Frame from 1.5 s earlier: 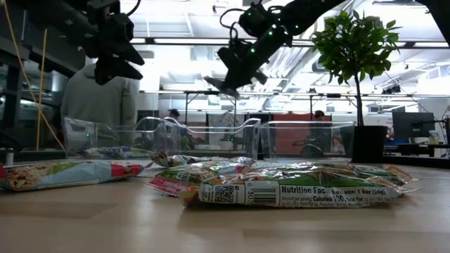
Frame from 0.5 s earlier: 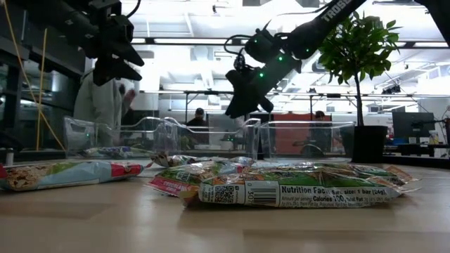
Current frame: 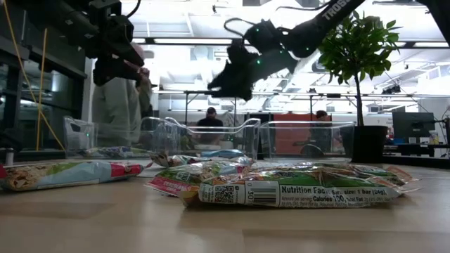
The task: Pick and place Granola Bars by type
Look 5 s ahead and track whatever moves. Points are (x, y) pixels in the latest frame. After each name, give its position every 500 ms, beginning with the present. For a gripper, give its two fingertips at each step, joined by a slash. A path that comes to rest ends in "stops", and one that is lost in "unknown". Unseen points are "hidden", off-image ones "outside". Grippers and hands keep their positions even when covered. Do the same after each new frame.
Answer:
robot's right gripper: (205, 86)/(209, 94) (196, 73)/(195, 75) (218, 98)/(226, 103) (216, 117)/(232, 125) (209, 134)/(229, 143) (200, 129)/(220, 138) (195, 147)/(217, 157) (205, 152)/(227, 161) (206, 153)/(227, 161) (211, 155)/(222, 159) (214, 156)/(215, 156)

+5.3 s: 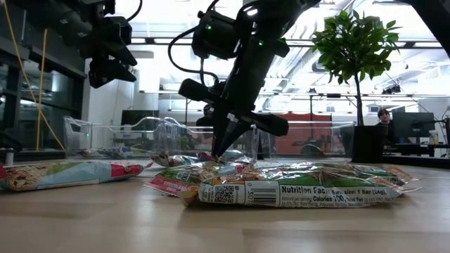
blue and red granola bar: (224, 160) (222, 160) (221, 161) (220, 159) (219, 157) (219, 156) (216, 142) (215, 106) (215, 123) (216, 140) (217, 147)
robot's right gripper: (214, 155)/(214, 155) (215, 131)/(215, 131) (207, 127)/(221, 134) (190, 147)/(219, 161) (194, 163)/(223, 174) (204, 168)/(213, 172) (201, 133)/(205, 135) (216, 104)/(218, 105) (223, 108)/(227, 111) (203, 86)/(209, 94) (178, 32)/(180, 51)

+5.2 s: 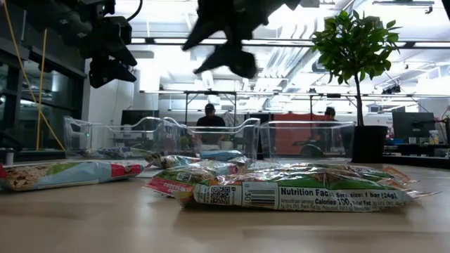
blue and red granola bar: (194, 177) (194, 177) (194, 177) (194, 177) (187, 178) (187, 178) (187, 176) (187, 177) (186, 176) (174, 155) (166, 108)
robot's right gripper: (185, 50)/(195, 69) (219, 74)/(241, 89) (201, 100)/(232, 120) (190, 121)/(232, 146) (180, 162)/(225, 185) (181, 165)/(215, 183) (166, 182)/(198, 199) (175, 188)/(194, 198) (174, 186)/(187, 193) (167, 143)/(175, 148) (155, 88)/(160, 93)

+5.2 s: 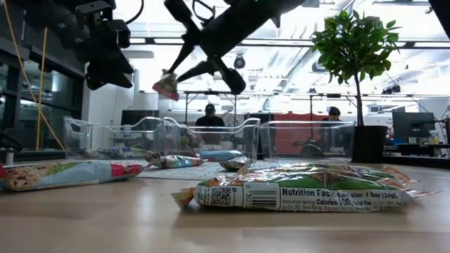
blue and red granola bar: (167, 86) (200, 101) (227, 115) (217, 140) (211, 153) stops
robot's left gripper: (131, 87)/(131, 74) (131, 87)/(131, 74) (131, 87)/(132, 74) (131, 87)/(132, 74) (123, 92)/(122, 80) (124, 83)/(122, 69) (133, 78)/(134, 62) (92, 100)/(100, 83) (55, 131)/(73, 120) (90, 142)/(107, 133) (72, 174)/(91, 170)
robot's right gripper: (169, 76)/(173, 80) (211, 93)/(214, 95) (225, 105)/(228, 107) (218, 102)/(227, 107) (215, 40)/(221, 48) outside outside (345, 16)/(345, 16) (336, 23)/(336, 23) (335, 23)/(335, 23) (337, 16)/(337, 16)

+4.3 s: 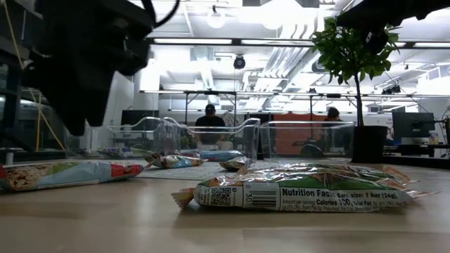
blue and red granola bar: (72, 175) (70, 175) (68, 174) (88, 149) (192, 75) (199, 100) (205, 126) (210, 148) stops
robot's left gripper: (80, 133)/(97, 125) (80, 164)/(100, 157) (67, 184)/(84, 182) (95, 151)/(99, 149) (204, 70)/(207, 69) (198, 103)/(201, 103) (201, 130)/(203, 130) (210, 121)/(219, 118) (203, 93)/(213, 87) (156, 117)/(170, 112) (165, 138)/(180, 133)
robot's right gripper: (336, 23)/(336, 23) (336, 21)/(336, 21) (337, 13)/(337, 13) (338, 13)/(338, 13) (338, 14)/(338, 14) (337, 16)/(337, 16) stops

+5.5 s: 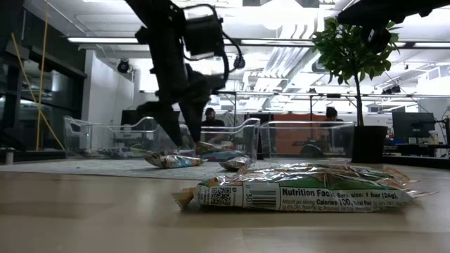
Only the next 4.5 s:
blue and brown granola bar: (175, 161) (175, 161) (175, 161) (173, 161) (203, 132) (251, 74) (272, 101) (282, 124) (291, 146) (295, 155)
robot's left gripper: (180, 145)/(195, 141) (172, 145)/(191, 144) (167, 163)/(187, 164) (169, 166)/(184, 166) (196, 141)/(203, 139) (247, 67)/(253, 63) (276, 102)/(282, 97) (278, 104)/(284, 101) (281, 102)/(287, 98) (283, 96)/(295, 86)

